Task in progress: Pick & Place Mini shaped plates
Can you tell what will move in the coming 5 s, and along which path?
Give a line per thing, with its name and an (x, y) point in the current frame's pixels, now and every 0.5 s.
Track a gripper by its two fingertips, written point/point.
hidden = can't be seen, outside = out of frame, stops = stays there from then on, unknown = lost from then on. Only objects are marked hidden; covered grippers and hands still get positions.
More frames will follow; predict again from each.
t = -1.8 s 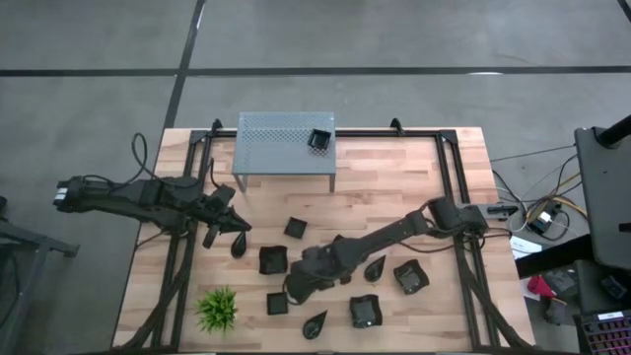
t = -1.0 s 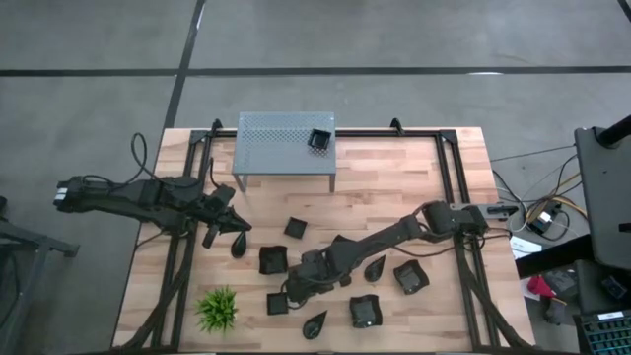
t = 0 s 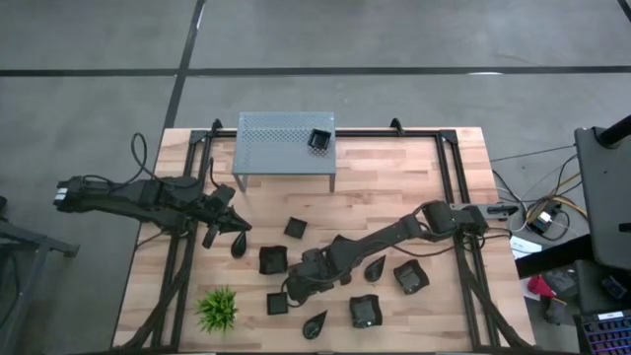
small black square plate: (299, 290) (298, 290) (297, 290) (293, 286) (285, 268) (278, 234) (275, 207) (268, 193) stops
robot's left gripper: (250, 229)/(250, 229) (250, 229)/(250, 229) (250, 229)/(250, 229) (250, 230)/(250, 230) (248, 234)/(248, 234) (252, 226)/(248, 231) (252, 216)/(246, 225) (254, 196)/(251, 206) (261, 194)/(258, 204) (262, 196)/(260, 202) (260, 199)/(260, 199)
robot's right gripper: (310, 291)/(314, 290) (311, 290)/(311, 290) (308, 289)/(308, 289) (305, 289)/(305, 289) (296, 265)/(296, 265) (293, 231)/(293, 231) (288, 205)/(288, 205) (282, 193)/(282, 193) stops

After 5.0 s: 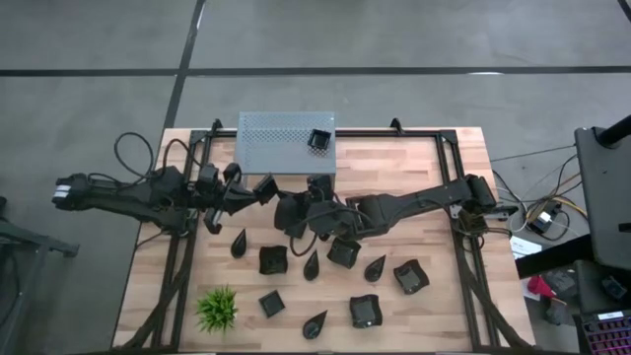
small black square plate: (266, 189) (263, 194) (260, 200) (257, 209) (258, 216) (258, 220) (258, 222) (260, 216) (262, 202) (271, 205) (279, 205)
robot's left gripper: (260, 199)/(260, 199) (256, 204)/(256, 204) (251, 206)/(251, 206) (248, 214)/(248, 214) (248, 220)/(248, 220) (249, 224)/(249, 224) (249, 224)/(249, 224) (246, 229)/(246, 229) (254, 207)/(254, 207) (262, 211)/(262, 211) (271, 210)/(271, 210)
robot's right gripper: (279, 191)/(279, 191) (273, 202)/(279, 200) (280, 219)/(290, 215) (291, 224)/(301, 220) (293, 223)/(303, 219) (295, 217)/(304, 215) (295, 217)/(304, 214) (291, 221)/(299, 220) (289, 213)/(296, 214) (291, 192)/(296, 194) (291, 196)/(297, 199)

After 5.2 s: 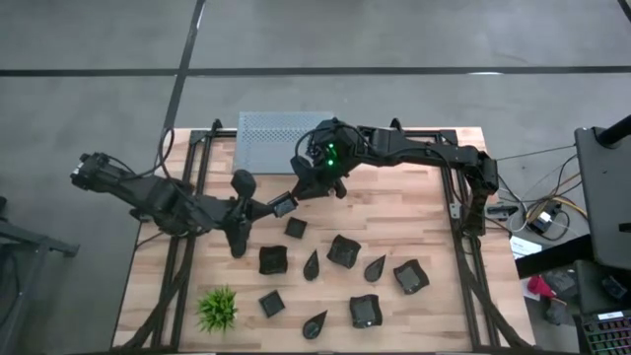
small black square plate: (283, 205) (283, 205) (283, 205) (284, 205) (284, 205) (284, 206) (285, 207) (284, 205) (283, 192) (290, 167) (310, 148)
robot's left gripper: (273, 210)/(273, 210) (273, 210)/(273, 210) (274, 210)/(274, 210) (274, 210)/(274, 210) (274, 210)/(274, 210) (275, 210)/(275, 210) (278, 209)/(278, 211) (277, 203)/(276, 214) (271, 196)/(271, 210) (252, 184)/(253, 200) (241, 178)/(242, 194)
robot's right gripper: (291, 198)/(297, 200) (292, 199)/(296, 201) (294, 201)/(295, 201) (294, 201)/(294, 201) (293, 201)/(296, 202) (295, 203)/(295, 203) (294, 203)/(294, 203) (293, 202)/(293, 202) (291, 186)/(291, 186) (299, 166)/(299, 166) (319, 145)/(319, 145)

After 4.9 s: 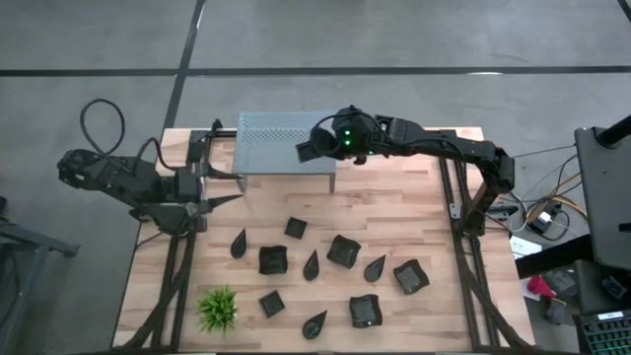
small black square plate: (309, 151) (318, 139) stops
robot's left gripper: (243, 179)/(243, 195) (236, 175)/(237, 191) (235, 174)/(236, 190) (235, 174)/(236, 190) (235, 174)/(236, 190) (235, 174)/(236, 190) (235, 174)/(236, 190) (235, 174)/(236, 190) (237, 175)/(238, 191) (248, 193)/(250, 205) (263, 200)/(268, 209)
robot's right gripper: (317, 150)/(317, 150) (328, 138)/(328, 138) (331, 136)/(331, 136) (327, 141)/(327, 141) (328, 140)/(328, 140) (328, 139)/(328, 139) (326, 139)/(328, 141) (322, 131)/(328, 136) (311, 134)/(316, 135) (297, 165)/(301, 164) (306, 189)/(309, 187)

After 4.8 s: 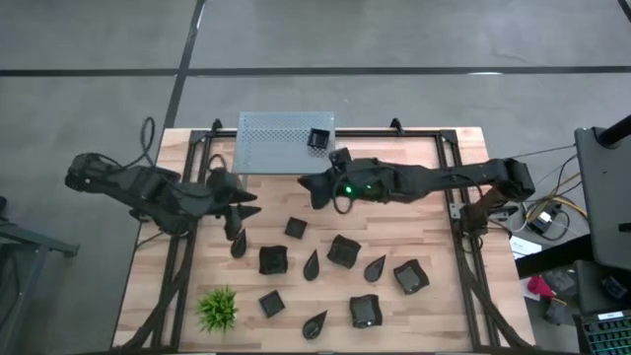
small black square plate: (296, 228) (296, 228) (296, 228) (296, 228) (296, 228) (296, 228) (294, 227) (301, 217) (304, 197) (305, 176) (297, 140)
robot's left gripper: (257, 198)/(261, 208) (270, 202)/(277, 207) (273, 218)/(282, 221) (274, 222)/(283, 224) (282, 224)/(290, 227) (284, 225)/(288, 226) (286, 225)/(286, 225) (295, 216)/(295, 216) (295, 195)/(295, 195) (296, 169)/(296, 169) (286, 137)/(286, 137)
robot's right gripper: (298, 181)/(302, 179) (320, 207)/(320, 204) (328, 223)/(328, 219) (329, 222)/(329, 218) (329, 221)/(329, 218) (329, 222)/(329, 218) (329, 221)/(329, 218) (329, 220)/(329, 217) (328, 216)/(328, 213) (325, 183)/(326, 181) (320, 160)/(323, 157)

